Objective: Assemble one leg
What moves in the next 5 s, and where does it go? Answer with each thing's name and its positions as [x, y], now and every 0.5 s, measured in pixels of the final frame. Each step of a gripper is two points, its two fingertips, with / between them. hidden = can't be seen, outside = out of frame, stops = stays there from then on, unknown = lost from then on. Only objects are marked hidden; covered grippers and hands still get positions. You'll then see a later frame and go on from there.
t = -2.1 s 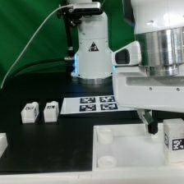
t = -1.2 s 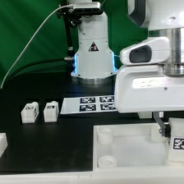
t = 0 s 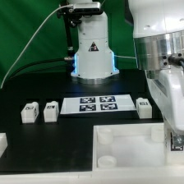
white table leg with tags: [175, 143] [175, 143] [175, 143] [176, 141] [176, 139] [175, 140] [175, 141] [175, 141] [175, 141] [177, 141] [175, 143]
gripper: [173, 134]/[178, 141] [163, 134]/outside [160, 135]/outside [174, 136]/outside [182, 136]/[182, 136] [180, 135]/[182, 135] [164, 129]/outside [160, 127]/outside [163, 129]/outside [170, 128]/outside [169, 128]/outside

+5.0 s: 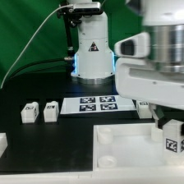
white square tabletop: [137, 148] [136, 148] [136, 148] [136, 148] [136, 148] [136, 148] [136, 148] [136, 145] [136, 142] [136, 144] [136, 148]
gripper: [169, 128]/outside [167, 127]/[174, 133] [172, 126]/[171, 134] [166, 124]/[181, 138] [155, 128]/outside [157, 131]/outside [166, 130]/[182, 134] [168, 129]/[173, 137] [175, 126]/[169, 135] [173, 126]/[167, 136] outside/[182, 123]

